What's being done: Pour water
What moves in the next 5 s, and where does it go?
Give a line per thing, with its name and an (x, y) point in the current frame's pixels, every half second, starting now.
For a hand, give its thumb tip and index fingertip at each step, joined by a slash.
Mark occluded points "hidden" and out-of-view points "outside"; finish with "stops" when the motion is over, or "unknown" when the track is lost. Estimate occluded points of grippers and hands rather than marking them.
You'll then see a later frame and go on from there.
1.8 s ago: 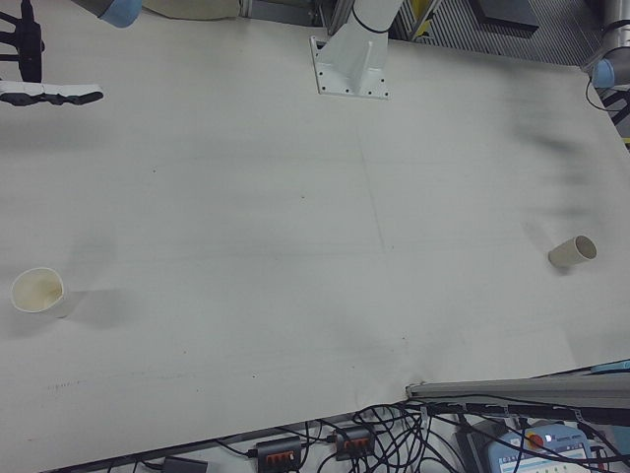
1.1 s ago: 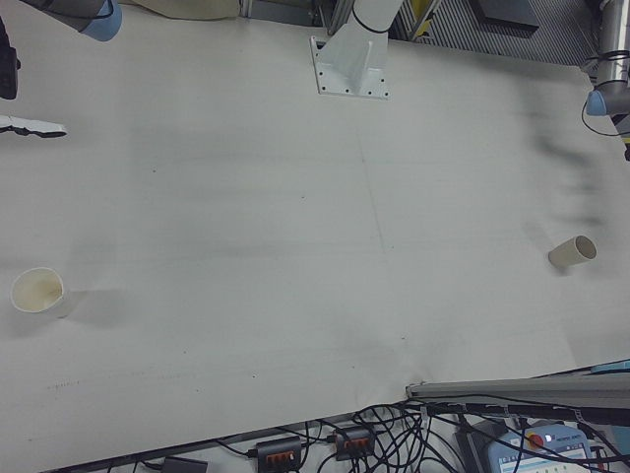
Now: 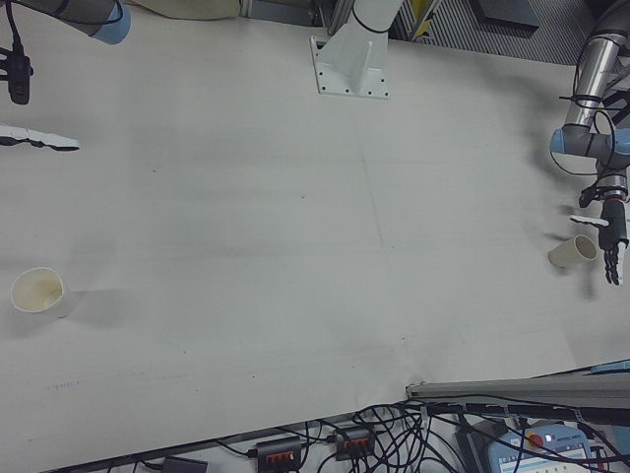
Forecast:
beige paper cup: (572, 252) (572, 252) (572, 252) (572, 252) (572, 252) (572, 252) (574, 251) (575, 250) (577, 247) (583, 235) (592, 229)
left robot hand: (80, 146)/(0, 266) (78, 145)/(0, 265) (75, 143)/(0, 264) (74, 143)/(0, 264) (73, 143)/(0, 264) (71, 143)/(0, 264) (66, 142)/(0, 264) (60, 142)/(0, 263) (51, 153)/(0, 272) (25, 204)/(0, 316) (21, 229)/(0, 336)
right robot hand: (570, 218)/(620, 284) (565, 221)/(615, 289) (560, 225)/(609, 293) (558, 227)/(599, 286) (558, 229)/(586, 273) (558, 231)/(576, 263) (560, 234)/(577, 262) (561, 237)/(578, 262) (564, 237)/(580, 259) (570, 223)/(587, 246) (577, 216)/(596, 239)

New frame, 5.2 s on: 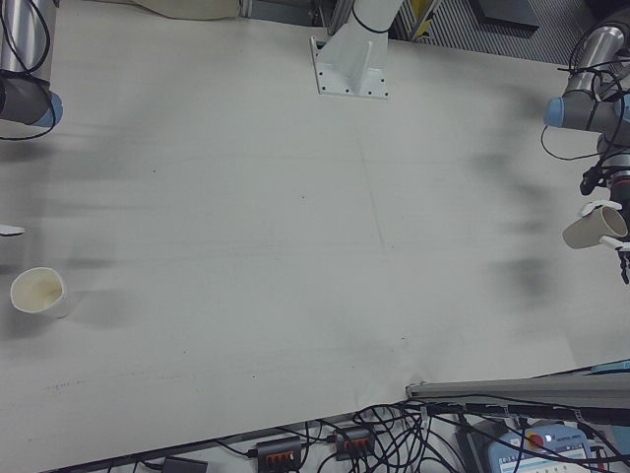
white paper cup stack: (41, 293) (41, 293) (41, 293) (41, 293) (42, 292) (42, 291) (37, 294) (29, 298) (27, 293) stops
left robot hand: (25, 232)/(0, 337) (58, 238)/(0, 342) (63, 246)/(4, 344) (69, 254)/(7, 346) (71, 264)/(23, 339) (68, 277)/(48, 324) (58, 279)/(39, 324) (46, 278)/(19, 328) (40, 267)/(8, 331) (38, 252)/(0, 335) (46, 245)/(5, 339)
right robot hand: (579, 215)/(600, 238) (583, 218)/(603, 242) (582, 219)/(603, 243) (582, 220)/(603, 245) (582, 222)/(603, 246) (582, 223)/(603, 248) stops

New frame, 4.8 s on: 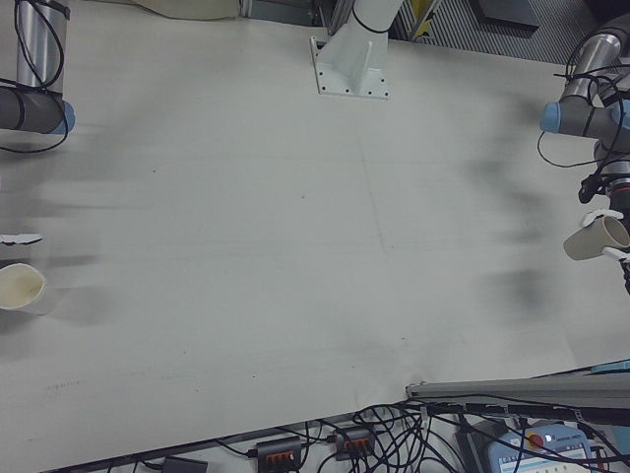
white paper cup stack: (25, 290) (28, 290) (31, 291) (23, 292) (13, 294) (3, 296) (15, 299) (28, 303) (40, 306) (137, 283) (236, 259)
beige paper cup: (596, 238) (596, 238) (596, 238) (585, 239) (573, 239) (562, 239) (525, 237) (487, 234) (449, 232) (432, 231) (416, 230)
left robot hand: (42, 237)/(0, 340) (53, 257)/(14, 338) (63, 277)/(28, 335) (50, 274)/(21, 331) (35, 270)/(14, 327) (19, 266)/(6, 322) (29, 265)/(15, 322) (40, 265)/(25, 321) (51, 264)/(34, 320) (144, 245)/(135, 295) (239, 225)/(238, 268)
right robot hand: (581, 227)/(602, 251) (581, 227)/(602, 251) (581, 227)/(602, 251) (570, 227)/(591, 251) (558, 227)/(578, 251) (547, 227)/(566, 251) (510, 224)/(524, 249) (472, 221)/(482, 246) (434, 218)/(440, 243) (416, 216)/(422, 242) (399, 215)/(404, 241)

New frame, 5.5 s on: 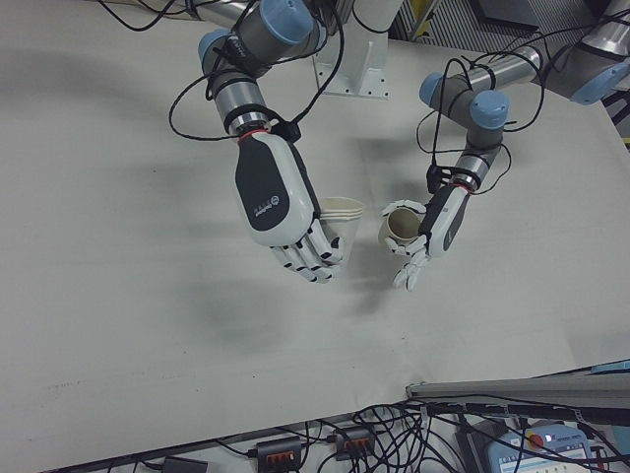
white paper cup stack: (334, 235) (347, 227) (360, 219) (322, 224) (262, 235) (143, 244) (21, 252) hidden hidden hidden hidden
beige paper cup: (400, 230) (398, 228) (396, 226) (403, 226) (414, 227) (452, 231) (491, 236) (495, 237) (498, 238) (509, 237) (520, 236)
left robot hand: (333, 205)/(341, 242) (346, 199)/(362, 238) (360, 194)/(384, 233) (323, 197)/(338, 236) (265, 203)/(265, 242) (151, 207)/(135, 255) (34, 211)/(3, 268) outside outside outside outside
right robot hand: (382, 214)/(386, 239) (381, 211)/(385, 239) (380, 209)/(384, 238) (387, 209)/(392, 238) (397, 211)/(402, 238) (436, 216)/(443, 244) (478, 221)/(486, 249) (481, 223)/(490, 251) (485, 225)/(494, 252) (496, 223)/(506, 252) (507, 222)/(518, 251)

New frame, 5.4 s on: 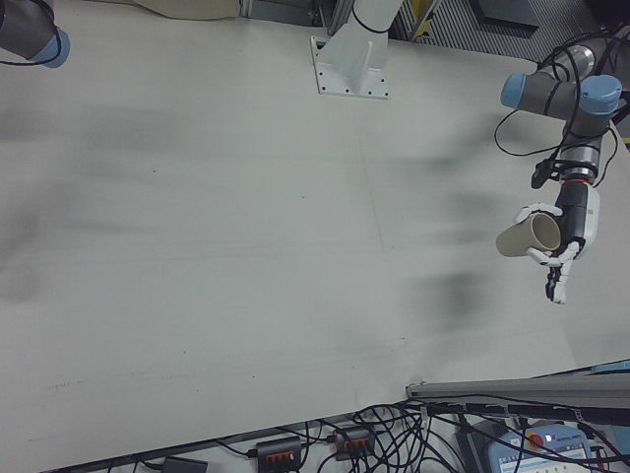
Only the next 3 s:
beige paper cup: (529, 236) (584, 243) (604, 245) (604, 245) (597, 252) (587, 260) (578, 268)
right robot hand: (516, 221)/(528, 250) (572, 229)/(588, 258) (594, 233)/(611, 260) (595, 234)/(610, 258) (589, 234)/(612, 268) (581, 233)/(615, 282) (572, 232)/(619, 296)

